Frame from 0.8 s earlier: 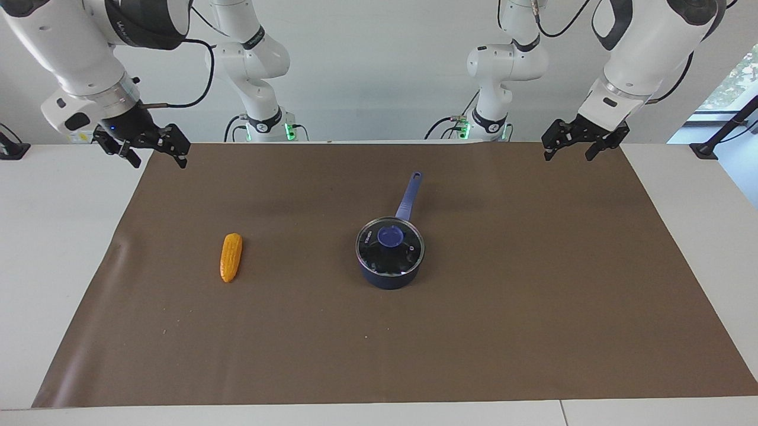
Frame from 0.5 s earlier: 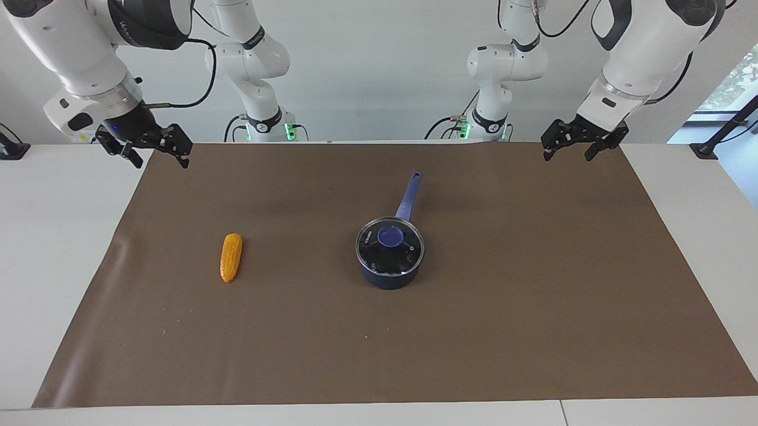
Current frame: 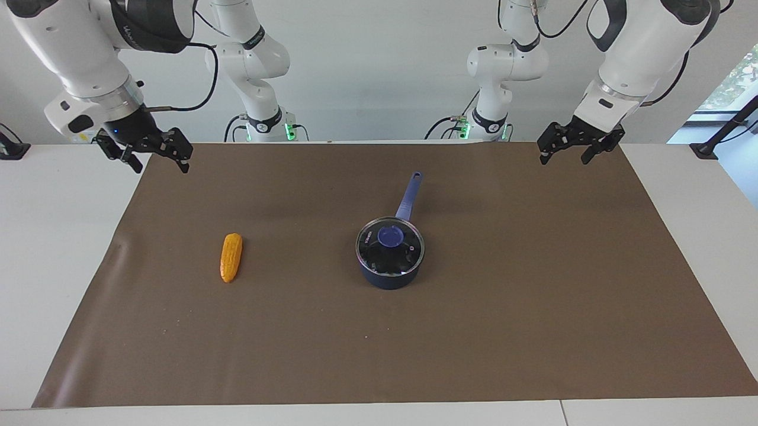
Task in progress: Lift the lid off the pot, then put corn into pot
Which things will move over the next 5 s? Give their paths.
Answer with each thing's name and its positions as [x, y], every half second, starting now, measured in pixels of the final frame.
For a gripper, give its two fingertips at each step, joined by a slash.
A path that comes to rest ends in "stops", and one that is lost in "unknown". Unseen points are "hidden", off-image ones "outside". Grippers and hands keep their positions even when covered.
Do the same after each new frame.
yellow corn cob: [231, 257] [231, 257] [231, 257] [231, 256] [235, 249] [245, 240] [250, 238] [253, 238] [262, 236] [270, 235] [291, 232]
glass lid with blue knob: [390, 246] [390, 246] [390, 246] [390, 246] [390, 246] [390, 246] [390, 246] [391, 246] [392, 245] [411, 235] [494, 229]
robot's left gripper: [545, 161]/[583, 161] [450, 194]/[488, 192] [386, 230]/[422, 228] [375, 235]/[411, 234] [374, 239]/[410, 237] [374, 241]/[409, 239] [376, 242]/[406, 240] [378, 243]/[403, 242] [379, 243]/[403, 242] [387, 227]/[413, 225] [485, 217]/[512, 214]
robot's right gripper: [141, 170]/[185, 170] [186, 220]/[224, 219] [207, 248]/[241, 246] [217, 256]/[242, 255] [227, 248]/[241, 246] [237, 232]/[252, 230] [245, 231]/[260, 229] [245, 231]/[260, 229] [253, 230]/[268, 227] [263, 228]/[278, 226] [274, 226]/[289, 224]

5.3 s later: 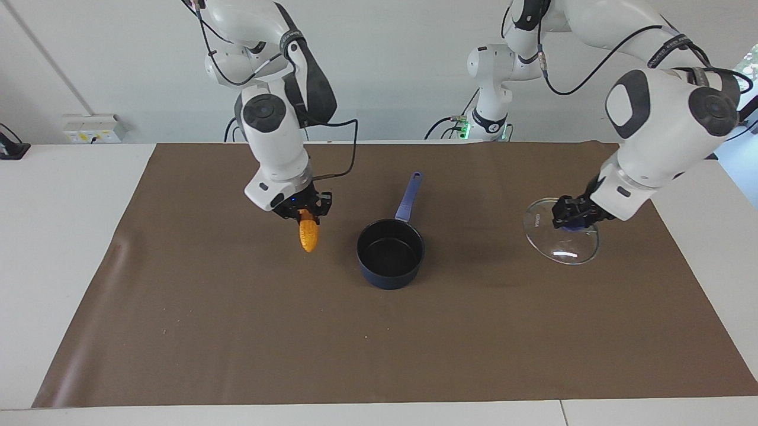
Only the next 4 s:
yellow corn cob: [308, 230] [362, 236] [395, 250] [392, 254] stops
glass lid with blue knob: [561, 231] [578, 241] [568, 248] [563, 249] stops
robot's left gripper: [557, 225]/[583, 225] [574, 240]/[597, 241] [564, 245]/[587, 245] [560, 245]/[582, 246] [558, 246]/[580, 246] [566, 239]/[600, 239] [565, 191]/[602, 191] [560, 173]/[597, 173] [561, 168]/[599, 167]
robot's right gripper: [301, 224]/[316, 222] [372, 232]/[387, 232] [387, 245]/[400, 244] [382, 248]/[400, 247] [316, 227]/[355, 228] [189, 166]/[233, 169] [157, 166]/[198, 167] [153, 161]/[195, 162] [153, 161]/[196, 161]

